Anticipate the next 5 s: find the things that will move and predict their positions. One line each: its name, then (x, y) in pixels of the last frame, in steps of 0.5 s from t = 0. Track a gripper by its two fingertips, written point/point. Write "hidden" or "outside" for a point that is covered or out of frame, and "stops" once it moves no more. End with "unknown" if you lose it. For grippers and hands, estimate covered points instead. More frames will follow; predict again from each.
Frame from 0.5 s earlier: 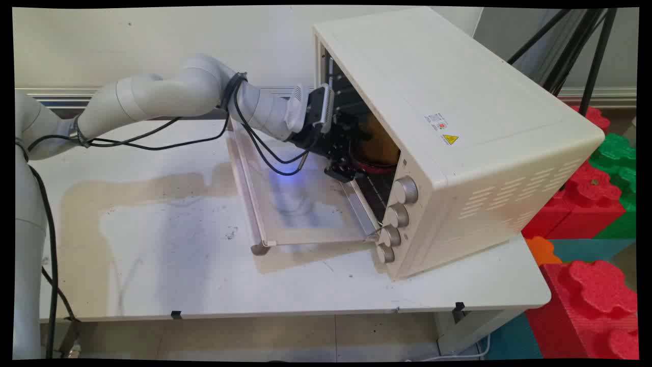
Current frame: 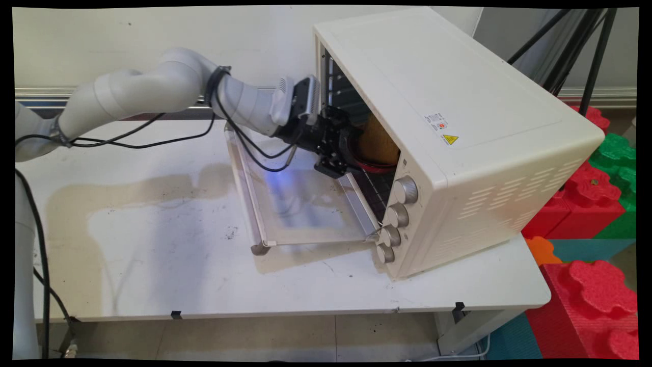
black robot gripper: (363, 134)/(358, 170) (336, 126)/(333, 164) (310, 118)/(308, 158) (278, 115)/(274, 155) (238, 114)/(235, 153) (205, 119)/(200, 158) (199, 132)/(193, 170) (208, 150)/(203, 186) (219, 164)/(215, 192) (227, 176)/(225, 193) (236, 188)/(235, 194)

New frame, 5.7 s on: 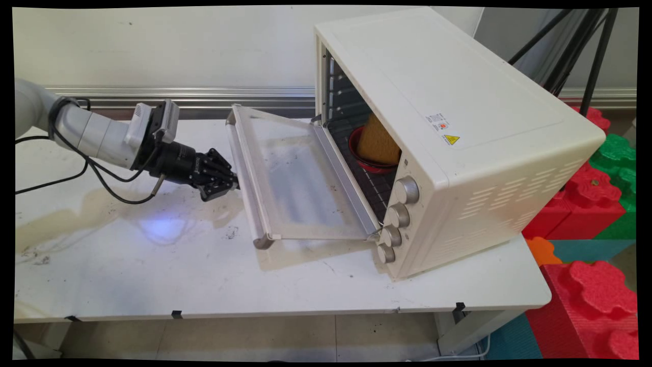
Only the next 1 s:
glass oven door: (296, 176) (301, 167) (304, 162)
black robot gripper: (241, 182)/(240, 187) (248, 165)/(247, 169) (253, 155)/(252, 159)

